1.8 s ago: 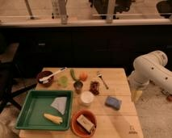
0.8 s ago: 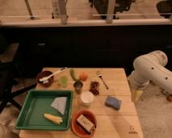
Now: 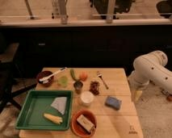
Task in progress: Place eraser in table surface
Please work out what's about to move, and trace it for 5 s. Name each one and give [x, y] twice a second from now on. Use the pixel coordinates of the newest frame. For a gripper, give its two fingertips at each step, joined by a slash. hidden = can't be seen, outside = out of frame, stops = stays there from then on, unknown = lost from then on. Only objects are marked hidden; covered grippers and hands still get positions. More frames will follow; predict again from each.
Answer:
robot's right gripper: [133, 100]/[128, 81] [133, 100]/[128, 81] [134, 100]/[134, 81] [123, 105]/[124, 85] [118, 110]/[119, 89] [118, 110]/[119, 89] [107, 114]/[113, 95] [95, 128]/[102, 106] [94, 129]/[101, 107] [90, 132]/[99, 110] [82, 136]/[93, 115]

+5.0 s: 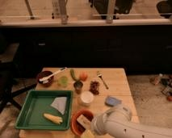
wooden block eraser with black felt: [86, 124] [86, 124] [86, 124] [85, 125] [84, 125] [84, 124] [89, 122] [97, 119] [101, 119] [104, 116] [109, 116]
robot's right gripper: [82, 136]/[93, 115] [82, 136]/[92, 116] [83, 135]/[91, 120] [86, 129]/[88, 125] [87, 127]/[88, 126] [87, 125]/[87, 124] [89, 123]/[90, 121] [105, 118]/[105, 117] [106, 118]/[106, 117] [109, 116]/[109, 115] [114, 116]/[115, 114]

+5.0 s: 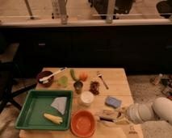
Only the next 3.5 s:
wooden block eraser with black felt: [109, 116] [110, 118] [111, 118] stops
robot's right gripper: [114, 116]/[115, 114] [116, 118]/[116, 117] [117, 118]/[117, 117] [117, 118]/[118, 116] [117, 118]/[118, 116] [117, 118]/[118, 116] [116, 120]/[118, 114] [116, 126]/[119, 109]

